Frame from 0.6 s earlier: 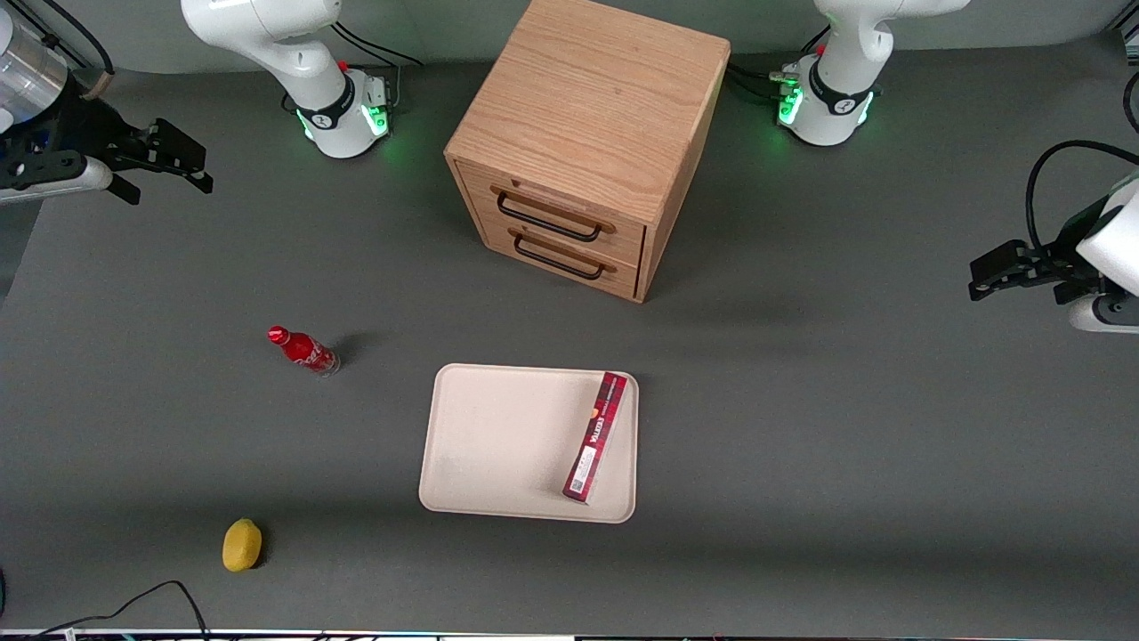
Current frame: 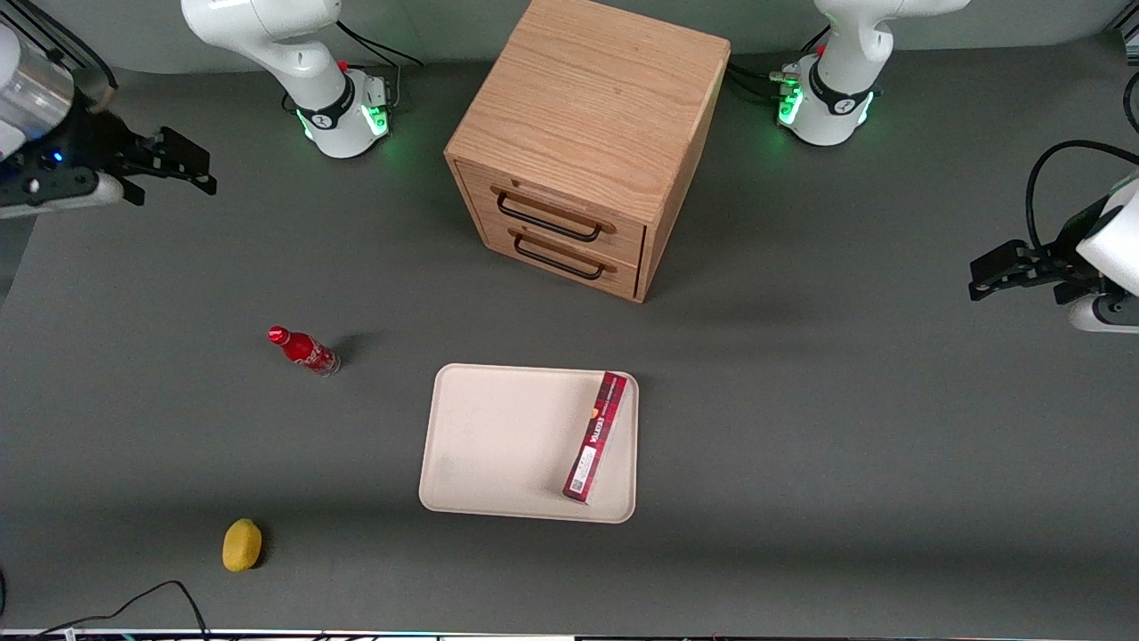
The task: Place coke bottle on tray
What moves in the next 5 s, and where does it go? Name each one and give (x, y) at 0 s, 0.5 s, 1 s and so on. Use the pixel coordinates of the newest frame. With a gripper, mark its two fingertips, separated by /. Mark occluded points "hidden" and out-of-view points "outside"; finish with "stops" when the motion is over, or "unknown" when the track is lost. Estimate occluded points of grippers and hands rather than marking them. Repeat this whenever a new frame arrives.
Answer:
red coke bottle: (308, 353) (308, 353) (308, 352) (307, 349) (306, 347) (258, 309) (223, 276) (310, 329) (411, 412) (444, 460) (438, 469)
gripper: (148, 200)/(214, 190) (224, 279)/(279, 272) (248, 323)/(300, 315) (253, 343)/(301, 336) (275, 341)/(292, 338) (233, 299)/(251, 296) (138, 232)/(162, 228) (259, 317)/(281, 317) (402, 416)/(420, 419) (415, 451)/(432, 456) (399, 455)/(428, 462)

